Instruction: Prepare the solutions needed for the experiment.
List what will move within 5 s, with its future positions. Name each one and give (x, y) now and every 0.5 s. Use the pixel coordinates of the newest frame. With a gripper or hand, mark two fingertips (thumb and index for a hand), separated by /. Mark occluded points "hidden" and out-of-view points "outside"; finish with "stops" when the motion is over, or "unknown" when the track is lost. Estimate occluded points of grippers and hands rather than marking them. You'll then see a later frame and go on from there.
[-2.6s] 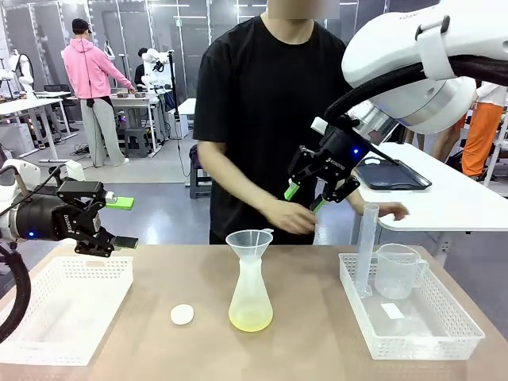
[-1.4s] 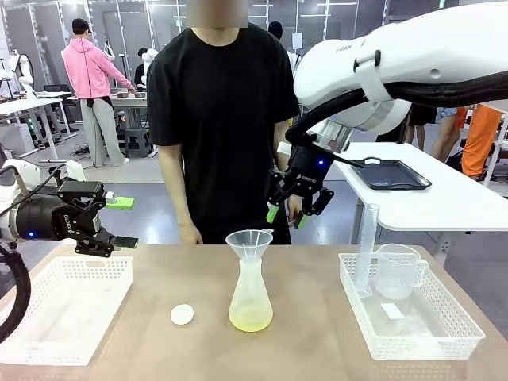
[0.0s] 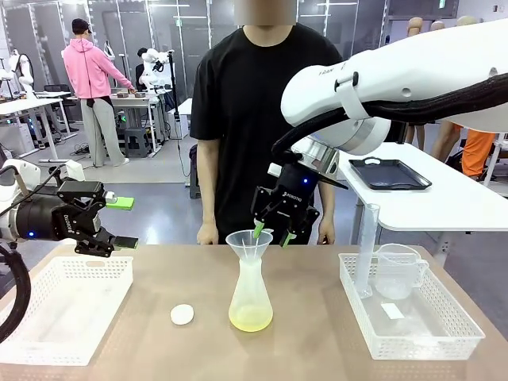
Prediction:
clear plastic funnel: (249, 248) (249, 248) (249, 248) (249, 247) (249, 246) (248, 236) (248, 221) (248, 204) (288, 211) (337, 221) (386, 231)
hand on the left: (216, 242)/(211, 251) (209, 243)/(204, 251) (205, 243)/(199, 252) (203, 244)/(197, 252) (201, 244)/(196, 253) (202, 244)/(196, 253) (202, 244)/(196, 253) (202, 244)/(196, 253) (214, 245)/(209, 260) (229, 247)/(226, 268) (243, 249)/(242, 276)
hand on the right: (319, 242)/(325, 248) (312, 242)/(318, 248) (307, 241)/(312, 248) (306, 241)/(311, 248) (304, 241)/(309, 248) (303, 241)/(308, 248) (303, 242)/(308, 248) (304, 242)/(309, 248) (304, 239)/(307, 245) (303, 235)/(306, 241) (303, 232)/(304, 238)
robot's right gripper: (279, 247)/(254, 237) (276, 255)/(254, 244) (265, 256)/(258, 252) (262, 257)/(261, 256) (262, 256)/(261, 255) (261, 243)/(260, 242) (263, 228)/(262, 227) (266, 211)/(265, 210) (295, 210)/(294, 209) (342, 226)/(341, 225) (399, 244)/(398, 243)

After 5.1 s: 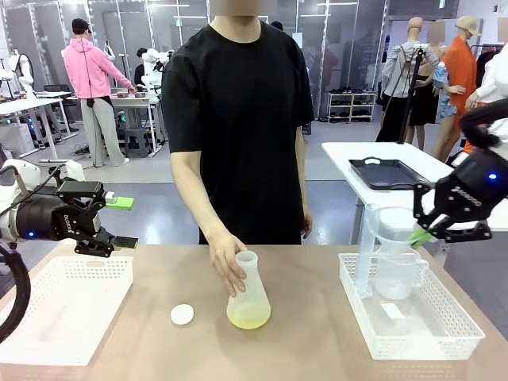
clear plastic funnel: (395, 233) (411, 234) (412, 242) (408, 261) (402, 281) (401, 301) (403, 311) stops
conical flask with yellow liquid: (248, 293) (243, 271) (243, 265) (238, 276) (237, 279) (239, 269) (244, 260) (248, 256) (243, 250) stops
white screw cap: (182, 314) (182, 314) (182, 314) (182, 314) (189, 271) (200, 263) (212, 258) (226, 229) (239, 215) stops
hand on the left: (246, 249)/(245, 278) (240, 228)/(241, 252) (229, 236)/(230, 259) (203, 281)/(198, 302) (200, 256)/(189, 271) (199, 226)/(188, 242) (208, 224)/(201, 240) (228, 221)/(222, 233) (247, 210)/(242, 221) (253, 200)/(241, 222) (254, 199)/(238, 216)
hand on the right: (302, 231)/(304, 237) (303, 234)/(304, 241) (300, 233)/(301, 241) (291, 226)/(295, 237) (257, 235)/(258, 256) (243, 234)/(243, 257) (247, 225)/(248, 248) (249, 221)/(249, 242) (244, 215)/(241, 234) stops
robot's right gripper: (410, 245)/(409, 244) (430, 244)/(429, 243) (429, 246)/(428, 245) (425, 263)/(424, 262) (417, 288)/(416, 287) (414, 294)/(404, 286) stops

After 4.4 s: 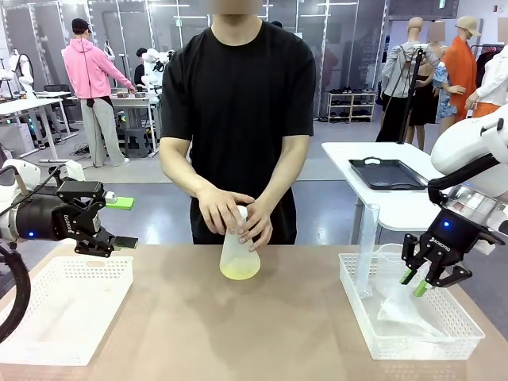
conical flask with yellow liquid: (240, 247) (243, 248) (244, 248) (244, 248) (243, 251) (237, 262) (228, 277) (220, 291) stops
white screw cap: (237, 213) (239, 214) (240, 215) (242, 214) (240, 217) (234, 227) (225, 243) (217, 258) stops
hand on the left: (253, 200)/(241, 223) (254, 199)/(238, 217) (251, 202)/(240, 216) (247, 207)/(244, 218) (240, 210)/(241, 223) (230, 218)/(229, 232) (220, 231)/(216, 240) (210, 244)/(203, 249) (210, 243)/(205, 249) (237, 242)/(233, 249) (287, 249)/(285, 259)
hand on the right: (241, 213)/(239, 232) (244, 213)/(242, 232) (245, 213)/(243, 232) (245, 212)/(244, 232) (244, 212)/(248, 233) (254, 216)/(261, 234) (272, 222)/(277, 233) (290, 227)/(293, 232) (289, 223)/(292, 230) (298, 217)/(302, 224) (316, 214)/(320, 220)
robot's left gripper: (134, 207)/(138, 241) (134, 207)/(138, 241) (134, 207)/(138, 241) (134, 207)/(138, 241) (134, 207)/(138, 241) (133, 207)/(138, 241) (133, 207)/(138, 241) (133, 207)/(138, 241) (133, 207)/(138, 241) (149, 204)/(155, 235) (171, 213)/(178, 227)
robot's right gripper: (415, 295)/(403, 285) (415, 295)/(403, 285) (395, 269)/(383, 258) (365, 240)/(354, 227) (359, 223)/(348, 191) (355, 235)/(353, 202) (360, 246)/(359, 213) stops

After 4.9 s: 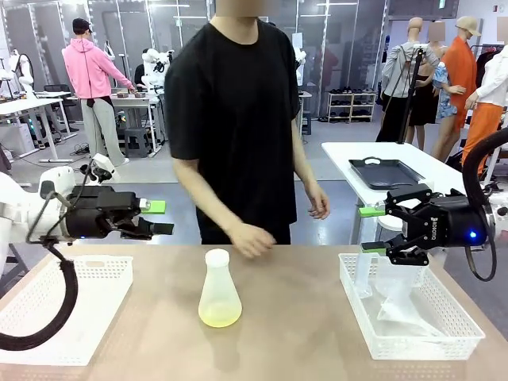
clear plastic funnel: (405, 313) (405, 313) (405, 313) (401, 259) (391, 190) (384, 163) (387, 164) stops
white perforated basket: (407, 306) (407, 306) (407, 306) (403, 254) (387, 187) (383, 164) (386, 165) (388, 166) stops
clear graduated cylinder: (365, 252) (365, 252) (365, 252) (365, 207) (365, 156) (366, 141) (369, 144) (372, 146) stops
clear beaker with handle: (398, 271) (398, 271) (398, 271) (394, 225) (387, 171) (383, 151) (385, 154) (387, 156) stops
hand on the left: (272, 240)/(269, 249) (344, 284)/(348, 299) (416, 329)/(427, 349) (394, 258)/(405, 273) (389, 188)/(392, 198) (389, 163)/(390, 171) (392, 164)/(393, 173) (394, 170)/(394, 179) (393, 184)/(393, 193) (393, 192)/(392, 202) (390, 192)/(390, 201)
hand on the right: (311, 211)/(316, 217) (333, 225)/(338, 232) (355, 238)/(360, 247) (362, 204)/(376, 202) (361, 158)/(374, 160) (359, 144)/(368, 144) (362, 148)/(372, 149) (361, 151)/(371, 153) (354, 153)/(363, 155) (350, 155)/(358, 157) (350, 156)/(358, 157)
robot's left gripper: (168, 210)/(175, 227) (173, 215)/(180, 227) (174, 217)/(180, 226) (190, 243)/(194, 235) (202, 254)/(204, 241) (202, 254)/(203, 241) (205, 266)/(207, 248) (206, 281)/(211, 259) (209, 281)/(215, 259) (224, 282)/(230, 260) (233, 281)/(239, 261)

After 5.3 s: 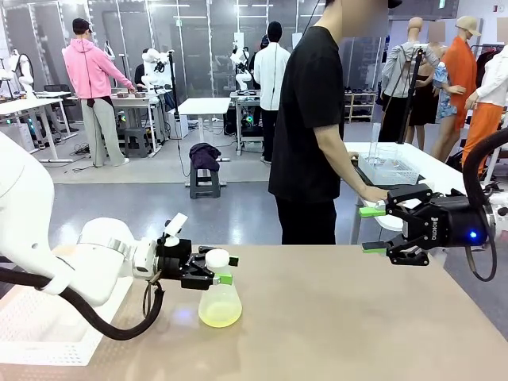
conical flask with yellow liquid: (220, 291) (219, 291) (219, 290) (217, 283) (206, 263) (163, 240) (97, 228) (69, 246) (63, 260) (60, 280) (65, 291)
white screw cap: (217, 258) (217, 257) (217, 256) (215, 248) (205, 227) (162, 204) (88, 192) (60, 211) (55, 225) (52, 244) (57, 255)
robot's left gripper: (236, 278)/(240, 264) (239, 274)/(241, 269) (239, 272)/(241, 266) (239, 270)/(241, 265) (232, 244)/(235, 239) (181, 215)/(184, 210) (115, 205)/(116, 200) (89, 222)/(89, 217) (84, 235)/(84, 230) (81, 253)/(81, 248) (85, 264)/(85, 259)

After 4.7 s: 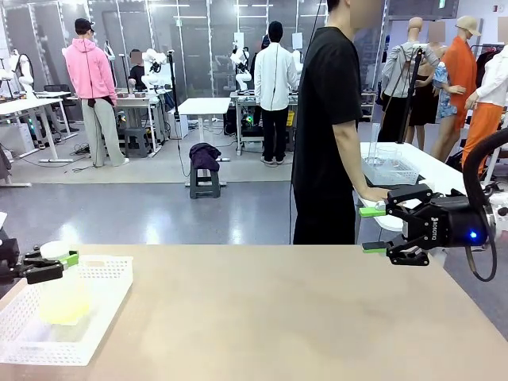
conical flask with yellow liquid: (62, 287) (67, 294) stops
white screw cap: (55, 250) (58, 259) (60, 261) stops
robot's left gripper: (83, 259)/(83, 254) (86, 268)/(86, 263) (87, 273)/(86, 262) (81, 280)/(80, 263) (81, 281)/(80, 263) (81, 281)/(80, 263) (79, 282)/(78, 262) (56, 283)/(54, 261) (30, 274)/(28, 250) outside outside/(8, 215)

